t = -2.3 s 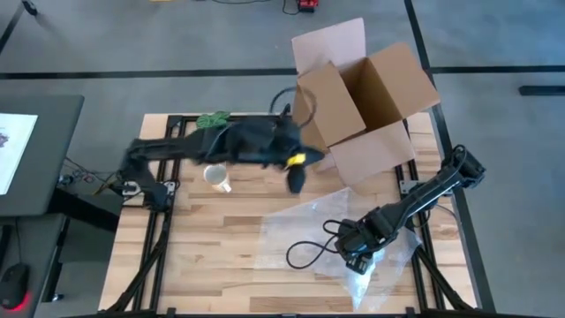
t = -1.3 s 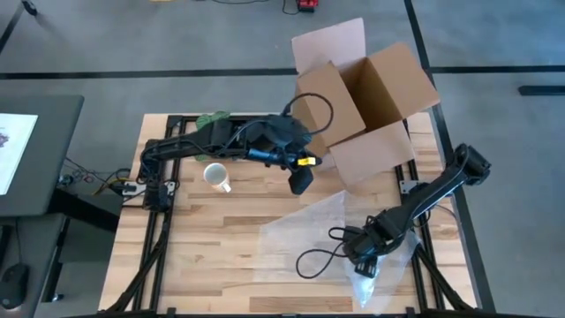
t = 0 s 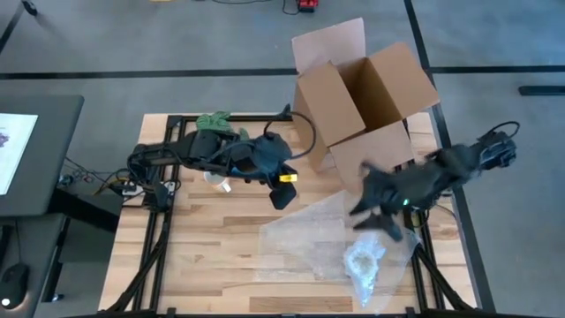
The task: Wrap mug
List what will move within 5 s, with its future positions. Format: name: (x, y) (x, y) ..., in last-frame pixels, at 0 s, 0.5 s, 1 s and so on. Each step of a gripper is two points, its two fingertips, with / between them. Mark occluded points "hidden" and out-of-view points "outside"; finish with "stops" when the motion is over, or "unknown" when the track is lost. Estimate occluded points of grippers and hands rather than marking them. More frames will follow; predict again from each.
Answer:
cardboard box: (363, 104) (360, 105) (356, 106) (353, 107) (320, 129) (298, 147) (294, 150) (299, 148) (299, 149) (297, 152) (302, 150)
left gripper: (297, 174)/(297, 170) (291, 178)/(291, 175) (285, 182)/(285, 179) (279, 186)/(279, 183) (281, 185)/(281, 181) (303, 175)/(303, 171) (299, 145)/(299, 142) (274, 143)/(275, 139) (260, 166)/(262, 163) (261, 198)/(263, 195) (277, 207)/(280, 203)
right gripper: (353, 228)/(350, 213) (345, 196)/(342, 185) (336, 164)/(334, 157) (328, 132)/(327, 129) (311, 152)/(310, 149) (329, 178)/(328, 175) (326, 191)/(325, 188) (325, 200)/(322, 191) (322, 210)/(318, 197) (319, 213)/(316, 201) (314, 203)/(313, 189)

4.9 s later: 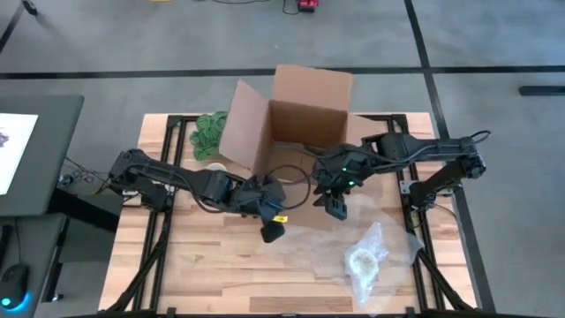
left gripper: (276, 207)/(279, 203) (280, 207)/(282, 203) (269, 189)/(270, 185) (258, 171)/(257, 168) (250, 160)/(248, 156) (246, 160)/(244, 156) (243, 165)/(242, 161) (240, 170)/(239, 166) stops
right gripper: (314, 205)/(313, 193) (313, 195)/(312, 177) (315, 193)/(312, 163) (317, 190)/(313, 149) (320, 188)/(316, 141) (327, 185)/(323, 141) (341, 179)/(334, 141) (355, 172)/(344, 141) (364, 224)/(356, 195) (365, 259)/(359, 235) (365, 265)/(359, 246)

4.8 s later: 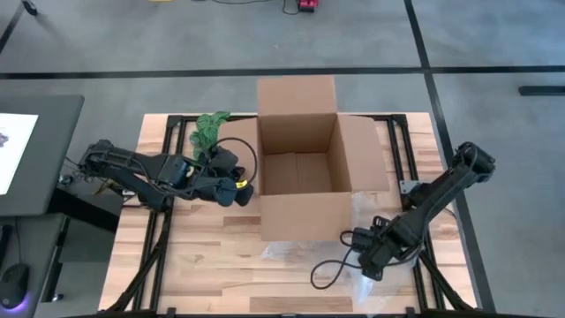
bubble-wrapped mug: (365, 262) (371, 260) (387, 267) (399, 275) (374, 249) (336, 199) (304, 159) (296, 158) (289, 158) (283, 157) (285, 156)
right gripper: (363, 267)/(357, 245) (369, 261)/(363, 247) (386, 261)/(380, 253) (404, 256)/(396, 252) (383, 226)/(376, 224) (342, 186)/(336, 182) (307, 154)/(302, 148) (300, 154)/(295, 148) (292, 154)/(288, 148) (287, 155)/(282, 148) (287, 156)/(282, 144)

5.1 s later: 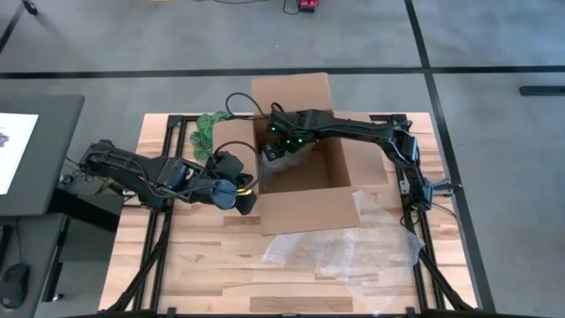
cardboard box: (299, 155) (299, 155) (298, 153) (297, 151) (298, 147) (301, 138) (304, 129) (303, 115) stops
bubble-wrapped mug: (285, 155) (287, 155) (282, 154) (279, 152) (282, 148) (287, 141) (292, 133) (290, 121) stops
left gripper: (243, 178)/(242, 175) (243, 178)/(242, 175) (243, 178)/(242, 175) (243, 179)/(242, 176) (245, 176)/(245, 172) (250, 165)/(249, 161) (254, 154)/(253, 150) (245, 170)/(244, 167) (238, 208)/(238, 203) (238, 239)/(242, 225) (237, 263)/(245, 242)
right gripper: (288, 156)/(282, 143) (292, 153)/(285, 139) (290, 158)/(283, 145) (289, 161)/(283, 149) (294, 163)/(290, 154) (302, 167)/(300, 160) (311, 172)/(310, 167) (306, 155)/(305, 149) (321, 199)/(322, 150) (324, 231)/(322, 199) (324, 261)/(321, 239)

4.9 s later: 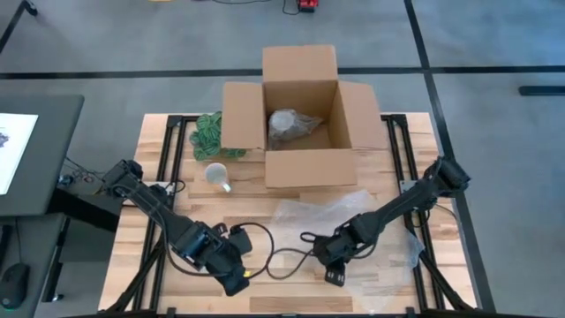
bubble wrap sheet: (345, 244) (344, 243) (344, 241) (343, 242) (340, 243) (338, 245) (310, 249) (294, 246) (284, 245) stops
left gripper: (238, 263)/(245, 242) (235, 263)/(242, 244) (235, 263)/(242, 245) (247, 256)/(253, 242) (263, 247)/(266, 238) (279, 238)/(280, 234) (254, 249)/(255, 245) (228, 245)/(228, 242) (212, 243)/(212, 239) (206, 246)/(206, 243) (202, 247)/(202, 242)
right gripper: (326, 257)/(322, 238) (324, 264)/(322, 246) (324, 257)/(323, 248) (314, 249)/(310, 233) (302, 242)/(294, 215) (290, 235)/(278, 196) (300, 244)/(292, 190) (314, 243)/(309, 211) (328, 242)/(324, 227) (343, 241)/(341, 235) (346, 239)/(344, 233)

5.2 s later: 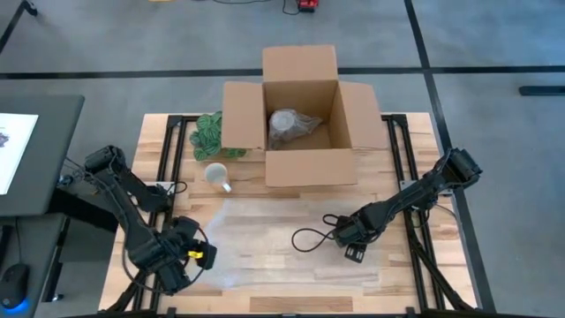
white mug: (217, 177) (217, 177) (217, 177) (217, 177) (217, 177) (217, 177) (219, 183) (234, 223) (268, 248) (282, 251) (282, 251)
left gripper: (200, 247)/(200, 242) (200, 232)/(197, 215) (215, 195)/(214, 177) (217, 191)/(217, 173) (214, 188)/(214, 170) (217, 186)/(217, 173) (219, 191)/(219, 182) (231, 229)/(232, 220) (264, 254)/(266, 245) (279, 258)/(281, 249) (279, 261)/(282, 248)
right gripper: (347, 238)/(345, 232) (344, 236)/(342, 231) (337, 238)/(335, 232) (344, 236)/(342, 231) (347, 240)/(345, 235) (346, 241)/(344, 236) (344, 242)/(342, 237) (342, 243)/(340, 238) (343, 245)/(341, 240) (349, 256)/(347, 244) (352, 264)/(350, 244)

